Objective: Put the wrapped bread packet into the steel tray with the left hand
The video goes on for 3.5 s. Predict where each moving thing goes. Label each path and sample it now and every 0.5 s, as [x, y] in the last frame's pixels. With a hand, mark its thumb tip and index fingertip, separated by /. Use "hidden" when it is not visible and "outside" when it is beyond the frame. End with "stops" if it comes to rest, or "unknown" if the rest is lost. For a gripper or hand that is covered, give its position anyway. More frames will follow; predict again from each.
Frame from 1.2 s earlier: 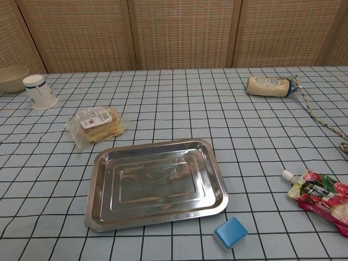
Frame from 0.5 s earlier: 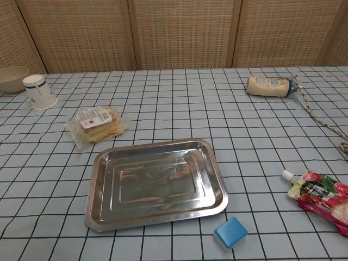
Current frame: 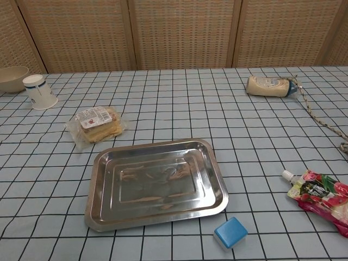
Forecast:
wrapped bread packet: [97, 126] [97, 126] [97, 126] [98, 126] [104, 119] [119, 122] [156, 163] [162, 179]
left robot hand: outside [39, 129]/[72, 83] [72, 136]/[107, 100] [84, 140]/[114, 109] [93, 133]/[120, 103] [108, 134]/[135, 100] [132, 164]/[174, 117] [111, 147]/[154, 88]

